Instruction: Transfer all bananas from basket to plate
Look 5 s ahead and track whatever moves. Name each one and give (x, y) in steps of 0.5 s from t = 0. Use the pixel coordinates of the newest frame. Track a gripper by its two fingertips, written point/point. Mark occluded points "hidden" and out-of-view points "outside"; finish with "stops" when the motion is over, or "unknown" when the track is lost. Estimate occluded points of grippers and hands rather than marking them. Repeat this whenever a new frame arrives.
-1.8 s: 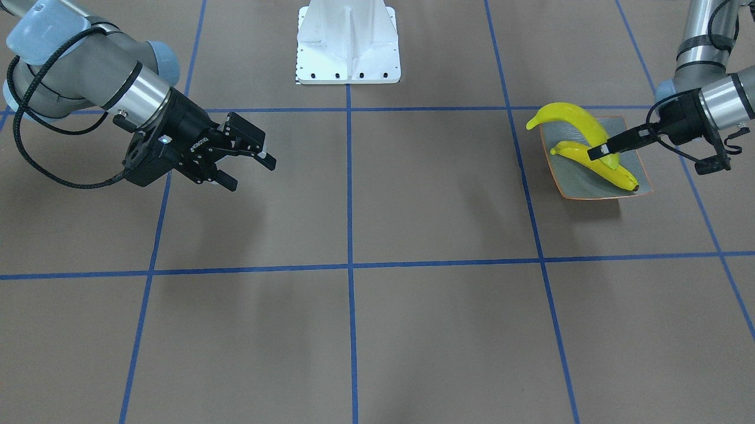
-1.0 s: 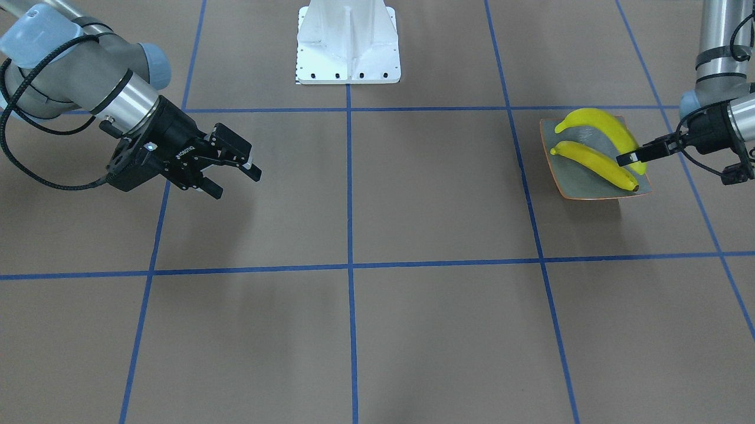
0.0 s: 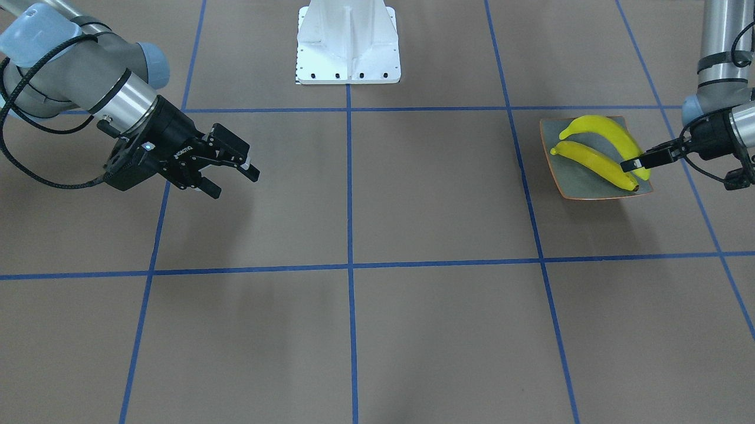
greenish-yellow banana: (612, 137) (609, 139) (606, 142) (607, 146) (616, 153) stops
robot's left gripper: (626, 164)/(621, 168) (628, 168)/(622, 171) (631, 168)/(623, 172) (639, 165)/(628, 168) (674, 168)/(665, 169) (697, 174)/(690, 172) (702, 185)/(694, 181) (741, 208)/(730, 201) outside outside outside
robot's right gripper: (255, 179)/(219, 194) (254, 179)/(219, 195) (253, 179)/(217, 194) (248, 177)/(213, 192) (209, 184)/(175, 196) (80, 207)/(45, 211) outside outside outside outside outside

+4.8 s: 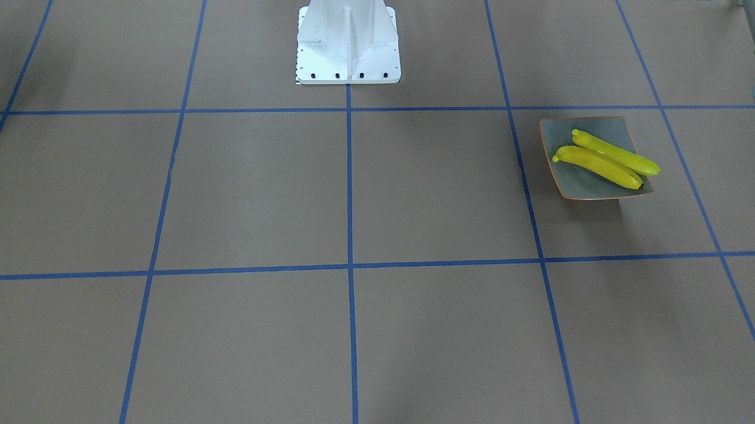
robot's left gripper: outside outside outside outside outside/(754, 189) outside/(754, 186) outside/(753, 188) outside/(754, 187) outside/(754, 187) outside/(753, 186) outside/(742, 188)

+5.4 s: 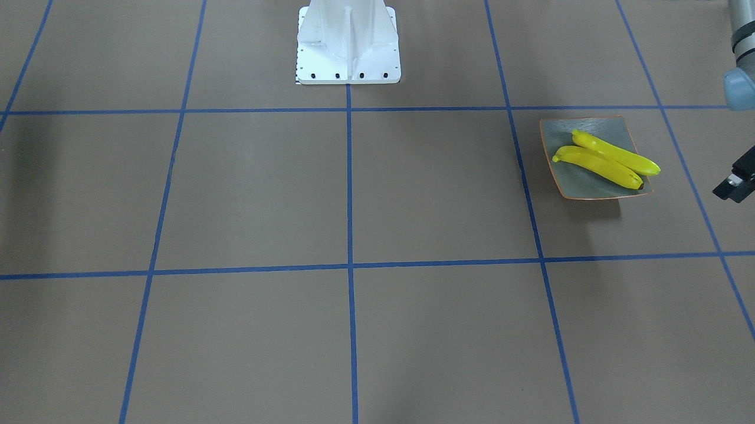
straight yellow banana: hidden hidden (131, 196) (193, 206) (255, 216) (294, 223) (311, 220) (322, 207) (325, 202) (328, 200) (330, 195)
robot's left gripper: (734, 200)/(719, 197) (682, 218)/(677, 220) (603, 228)/(601, 243) (496, 199)/(484, 216) (433, 186)/(416, 203) (396, 181)/(374, 196) (373, 179)/(350, 192) (376, 192)/(354, 206) (374, 196)/(353, 209) (364, 200)/(348, 209) (360, 203)/(349, 209)
robot's right gripper: outside outside (99, 235)/(82, 229) (168, 242)/(156, 232) (219, 246)/(211, 232) (238, 249)/(233, 234) (252, 238)/(249, 223) (264, 223)/(260, 208) (268, 216)/(265, 201) (269, 213)/(267, 198) (272, 209)/(270, 195)

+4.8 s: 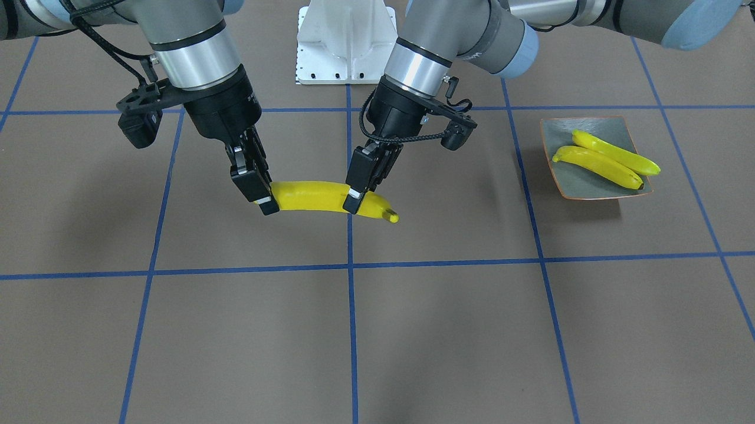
straight yellow banana: (329, 198) (331, 191) (337, 183) (396, 165) (467, 152) (543, 143) (619, 134) (626, 133) (629, 133) (627, 132) (619, 129)
robot's left gripper: (360, 203)/(349, 209) (359, 201)/(348, 208) (373, 193)/(363, 198) (449, 171)/(439, 173) (546, 149)/(533, 151) (620, 146)/(606, 148) (648, 149)/(636, 150) (657, 146)/(646, 148) (657, 146)/(646, 147) (649, 146)/(638, 147) (639, 143)/(627, 145)
robot's right gripper: (271, 212)/(269, 197) (272, 209)/(269, 188) (255, 208)/(250, 173) (218, 202)/(210, 171) (196, 212)/(177, 184) (187, 219)/(164, 191) (187, 221)/(163, 193) (188, 223)/(164, 195) (189, 222)/(166, 194) (187, 225)/(159, 199) (180, 230)/(149, 205)

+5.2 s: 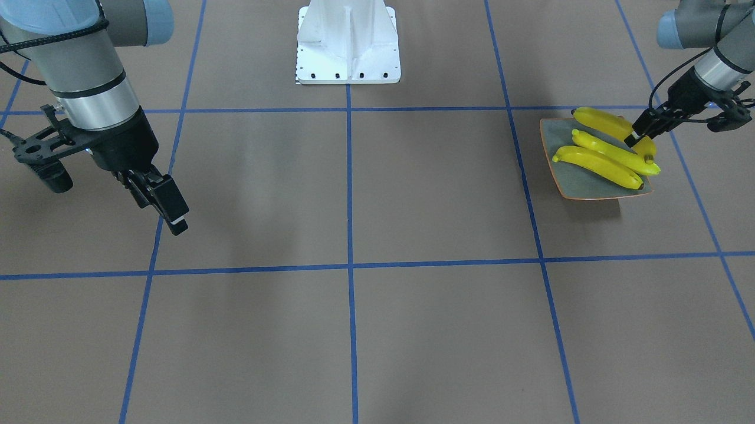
robot's left gripper: (639, 143)/(627, 145) (649, 140)/(624, 143) (658, 138)/(633, 140) (663, 147)/(639, 145) (657, 157)/(632, 155) (654, 161)/(629, 160) (652, 160)/(628, 159) (651, 158)/(628, 157) stops
robot's right gripper: (179, 230)/(147, 205) (174, 229)/(143, 204) (132, 232)/(99, 207) (41, 226)/outside outside outside outside outside outside outside outside

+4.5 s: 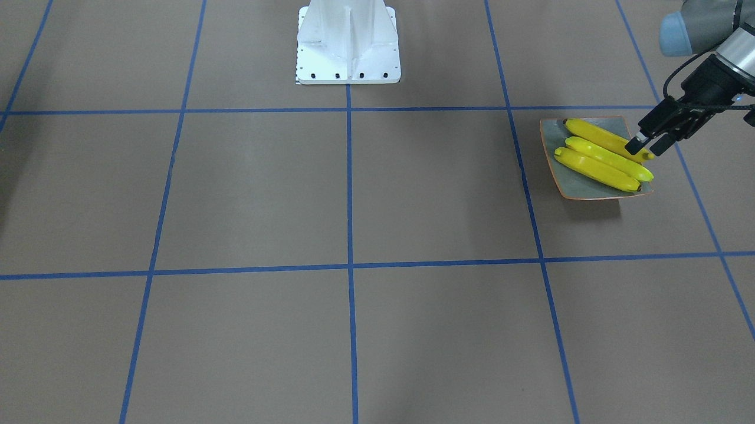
curved yellow banana: hidden hidden hidden hidden hidden hidden hidden (227, 197) (281, 202) (296, 200) (311, 199)
robot's left gripper: (652, 154)/(629, 152) (652, 153)/(628, 151) (651, 152)/(628, 150) (648, 153)/(625, 151) (631, 162)/(611, 162) (580, 174)/(560, 179) (500, 181)/(477, 189) (435, 188)/(410, 198) (392, 198)/(366, 209) (381, 207)/(356, 215) (372, 212)/(348, 216)
robot's right gripper: outside outside outside outside outside (2, 244)/outside (131, 231)/(114, 220) (201, 229)/(188, 215) (245, 234)/(237, 216) (263, 231)/(258, 213) (273, 227)/(268, 208)

